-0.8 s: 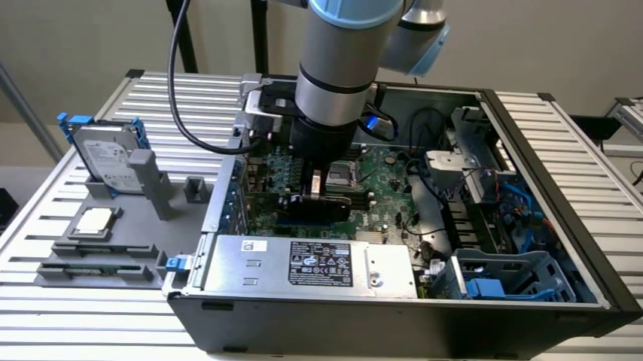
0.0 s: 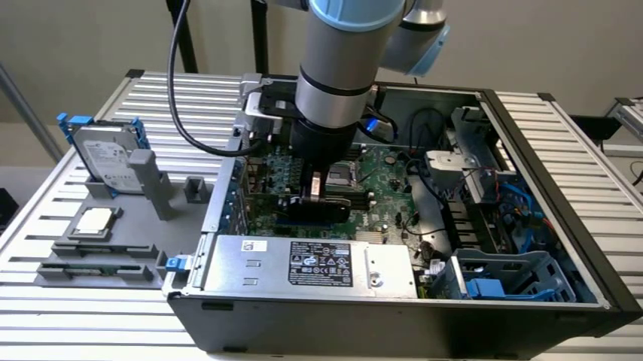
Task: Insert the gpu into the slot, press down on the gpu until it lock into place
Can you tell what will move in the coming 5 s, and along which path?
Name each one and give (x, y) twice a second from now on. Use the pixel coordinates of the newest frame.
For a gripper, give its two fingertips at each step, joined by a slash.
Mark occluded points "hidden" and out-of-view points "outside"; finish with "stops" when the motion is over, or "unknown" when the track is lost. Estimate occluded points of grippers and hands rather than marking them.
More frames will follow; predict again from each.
gripper: (306, 196)/(306, 205) (306, 198)/(306, 206) (306, 199)/(306, 207) (306, 199)/(306, 208) (306, 194)/(305, 206) (306, 185)/(306, 198) (305, 187)/(305, 192) (301, 188)/(301, 189) (298, 190)/(298, 190) stops

